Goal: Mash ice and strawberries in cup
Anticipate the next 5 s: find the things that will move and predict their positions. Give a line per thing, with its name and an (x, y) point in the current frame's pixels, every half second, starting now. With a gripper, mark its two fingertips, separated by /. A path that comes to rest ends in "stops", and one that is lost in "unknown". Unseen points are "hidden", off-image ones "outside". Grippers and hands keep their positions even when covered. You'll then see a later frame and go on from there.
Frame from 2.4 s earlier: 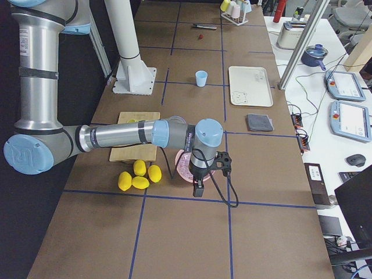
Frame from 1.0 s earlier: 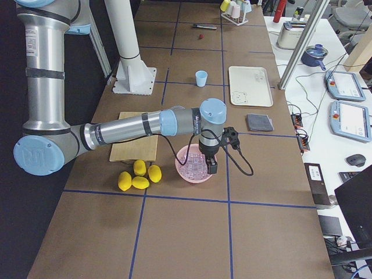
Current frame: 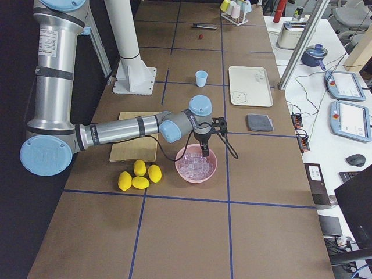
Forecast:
clear ice cube: (197, 163) (197, 163) (197, 163) (197, 163) (197, 160) (198, 154) (199, 147) (201, 120) (203, 93) hidden hidden
robot's right gripper: (202, 139)/(204, 155) (198, 145)/(200, 159) (198, 149)/(199, 161) (198, 152)/(199, 163) (197, 154)/(197, 164) (196, 158)/(197, 162) (201, 143)/(202, 147) (209, 115)/(210, 118) (206, 87)/(207, 90) (202, 70)/(202, 73) (201, 70)/(201, 73)

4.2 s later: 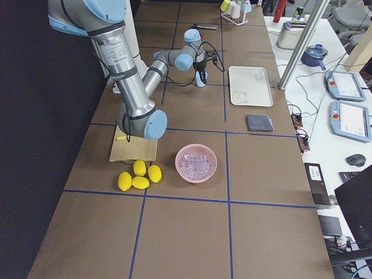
robot's right gripper: (204, 77)/(204, 80) (201, 69)/(201, 71) (201, 68)/(201, 74) (202, 64)/(202, 74) (209, 77)/(209, 88) (207, 107)/(211, 118) (195, 137)/(200, 150) (191, 152)/(195, 166) (189, 159)/(193, 173) (189, 162)/(192, 174) (190, 166)/(191, 169)

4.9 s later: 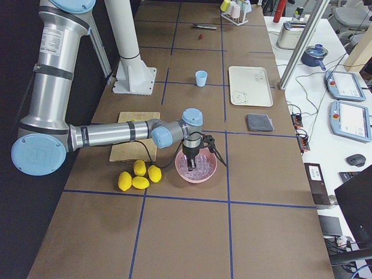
clear ice cube: (192, 169) (198, 141) (203, 114) (204, 96) (202, 81) (201, 69) hidden hidden hidden hidden hidden
robot's right gripper: (190, 166)/(191, 171) (192, 152)/(193, 156) (204, 113)/(204, 117) (204, 84)/(204, 87) (204, 69)/(203, 71) (202, 69)/(201, 71) (204, 67)/(202, 75) (210, 87)/(211, 97) (209, 115)/(212, 128) (198, 146)/(203, 161) (200, 151)/(203, 165)

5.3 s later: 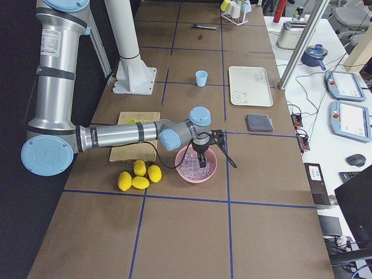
clear ice cube: (202, 167) (202, 167) (202, 167) (203, 162) (211, 135) (210, 101) (207, 76) (203, 67) hidden hidden hidden
robot's right gripper: (200, 153)/(202, 166) (199, 159)/(202, 172) (198, 163)/(200, 173) (200, 161)/(201, 166) (211, 131)/(212, 135) (213, 95)/(213, 98) (208, 71)/(208, 74) (202, 66)/(202, 68) (201, 67)/(200, 71) (205, 63)/(204, 73) (219, 74)/(219, 84)

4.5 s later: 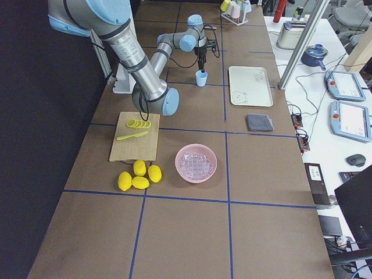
robot's left gripper: outside outside outside outside outside (211, 2)/(209, 6) (205, 18)/(205, 23) (203, 27)/(203, 33) (203, 31)/(203, 37) (202, 34)/(201, 39) (201, 36)/(200, 40)
robot's right gripper: (205, 63)/(204, 73) (219, 73)/(219, 84) (228, 103)/(233, 116) (212, 150)/(219, 168) (188, 175)/(190, 196) stops

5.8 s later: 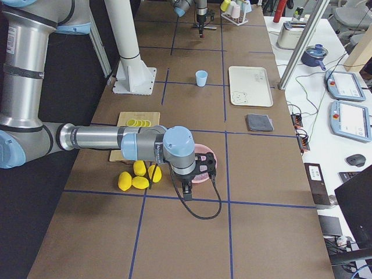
red strawberry: (201, 36) (208, 39) (211, 47) (205, 64) hidden hidden hidden hidden hidden hidden hidden
robot's left gripper: (203, 37)/(202, 39) (211, 39)/(211, 41) (211, 47)/(211, 49) (205, 64)/(205, 67) (202, 69)/(203, 72) (201, 65)/(203, 72) (206, 46)/(205, 53) (217, 17)/(213, 23) (214, 7)/(211, 12) (217, 15)/(215, 20) (214, 23)/(213, 28)

